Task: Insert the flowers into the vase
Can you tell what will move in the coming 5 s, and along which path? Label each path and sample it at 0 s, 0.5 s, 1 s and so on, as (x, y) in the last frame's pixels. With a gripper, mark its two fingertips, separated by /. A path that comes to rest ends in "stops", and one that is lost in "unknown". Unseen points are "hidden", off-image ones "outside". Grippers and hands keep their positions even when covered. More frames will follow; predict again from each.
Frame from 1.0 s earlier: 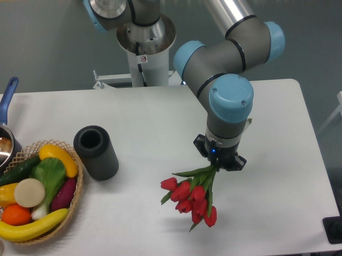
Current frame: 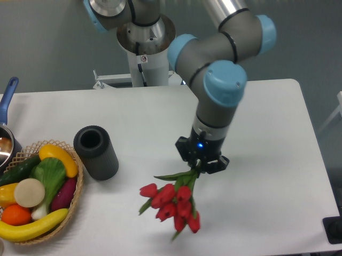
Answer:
red tulip bouquet: (177, 196) (138, 191) (85, 176) (47, 133) (31, 108) (36, 115) (41, 122) (46, 129) (49, 133) (53, 137) (65, 145)
gripper: (195, 172)/(195, 172) (165, 176)/(165, 176) (107, 168)/(107, 168) (72, 139)/(72, 139) (50, 120)/(50, 120) (56, 123)/(56, 123) (61, 132)/(61, 131) (66, 136)/(65, 135) (69, 138)/(68, 136) (73, 143)/(69, 138) (82, 151)/(70, 134)

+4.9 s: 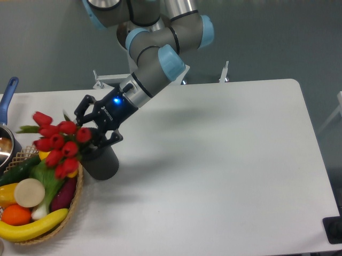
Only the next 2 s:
red tulip bouquet: (64, 146) (72, 139) stops
gripper: (79, 150)/(70, 135) (99, 152)/(79, 126) (130, 146)/(106, 123) (196, 141)/(164, 124) (257, 160)/(222, 150)

